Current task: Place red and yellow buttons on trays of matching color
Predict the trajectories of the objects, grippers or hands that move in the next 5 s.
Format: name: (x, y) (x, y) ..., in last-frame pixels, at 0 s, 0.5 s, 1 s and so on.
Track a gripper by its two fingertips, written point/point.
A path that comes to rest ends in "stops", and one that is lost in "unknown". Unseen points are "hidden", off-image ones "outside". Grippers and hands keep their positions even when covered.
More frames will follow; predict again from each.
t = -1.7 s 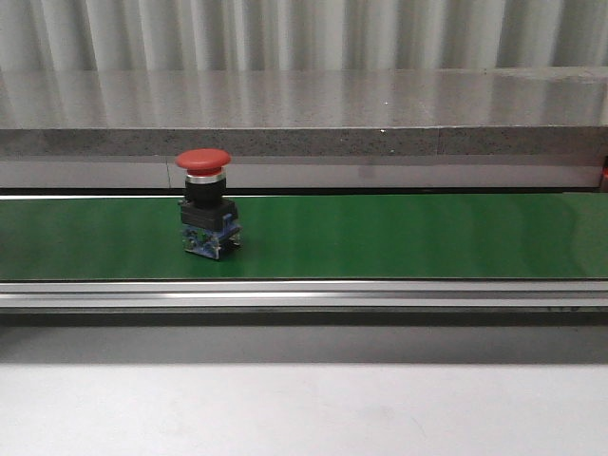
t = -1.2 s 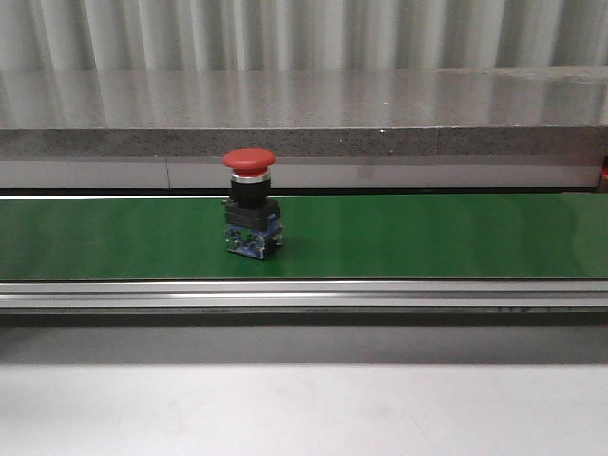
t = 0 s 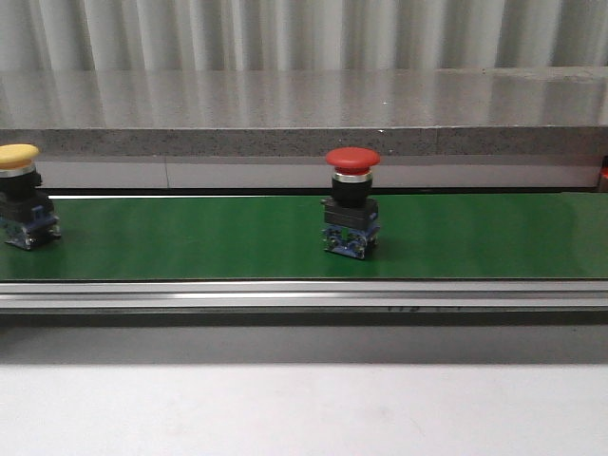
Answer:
red mushroom button: (351, 202) (395, 202) (450, 181) (507, 156) (564, 131) hidden hidden hidden hidden hidden hidden
yellow mushroom button: (24, 197) (62, 196) (99, 195) (137, 195) (175, 195) (213, 195) (253, 195) (293, 194) (332, 193) (372, 193) (413, 193)
black robot gripper: outside (538, 116)/(606, 114) (543, 117)/(601, 115) (549, 119)/(595, 115) (556, 121)/(588, 116) outside outside outside outside outside outside

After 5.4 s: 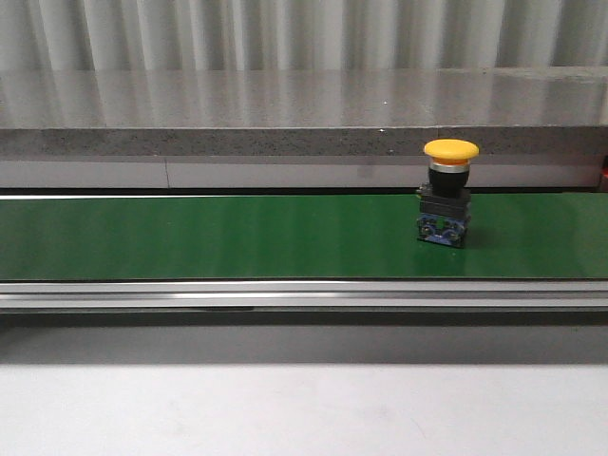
yellow mushroom button: (447, 193) (487, 193) (528, 193) (545, 187) hidden hidden hidden hidden hidden hidden hidden
black robot gripper: outside outside (528, 171)/(551, 165) (539, 170)/(563, 164) outside outside outside outside outside outside outside

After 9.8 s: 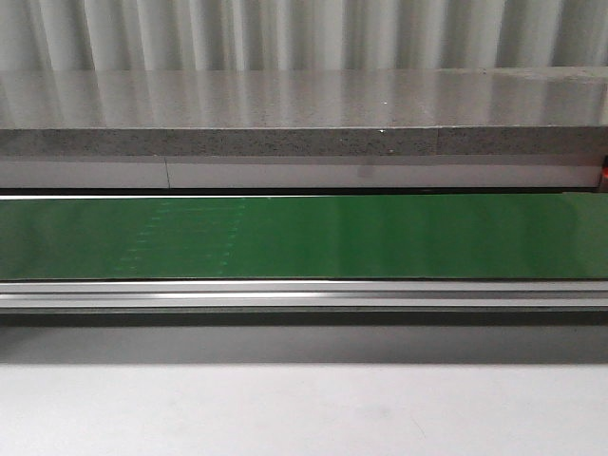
yellow button with yellow tab: hidden hidden hidden hidden hidden (6, 201) (33, 198) (75, 197) (114, 197) (154, 197) (193, 197)

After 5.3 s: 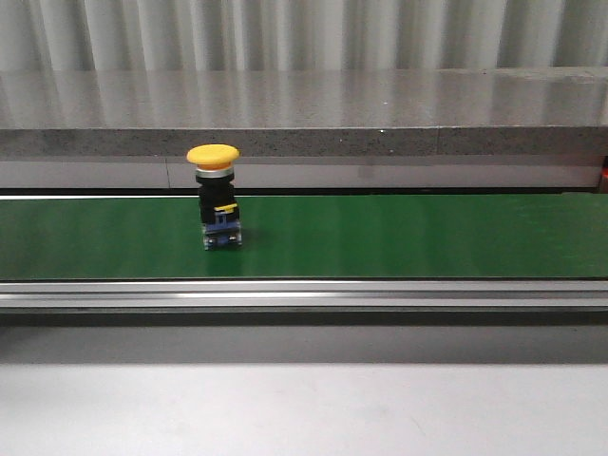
yellow button with yellow tab: (217, 197) (257, 196) (299, 196) (341, 195) (379, 194) (413, 193) (440, 163) hidden hidden hidden hidden
red button with yellow tab: hidden (0, 204) (13, 195) (49, 194) (86, 194) (124, 193) (161, 193) (200, 193) (241, 193) (282, 192) (322, 192)
black robot gripper: outside outside outside (487, 57)/(585, 66) (461, 94)/(542, 100) (416, 157)/(469, 157) (411, 151)/(454, 152) outside outside outside outside

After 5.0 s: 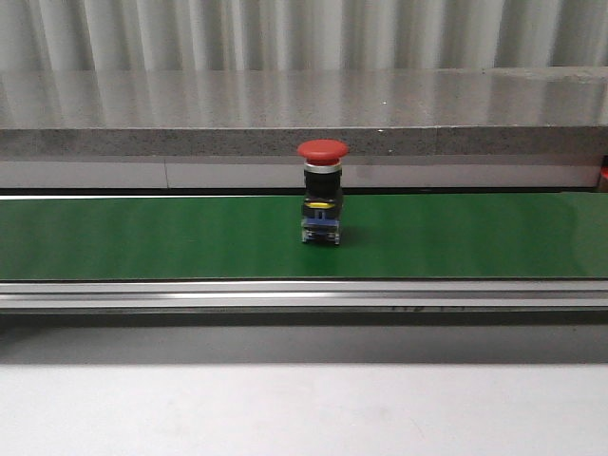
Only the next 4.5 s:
red button with yellow tab: (322, 192) (361, 192) (402, 192) (444, 191) (486, 190) (523, 188) (556, 185) (599, 112) hidden hidden
black robot gripper: outside outside outside outside (532, 58)/(606, 59) (534, 89)/(606, 90) (538, 140)/(602, 141) (575, 88)/(606, 91) outside outside

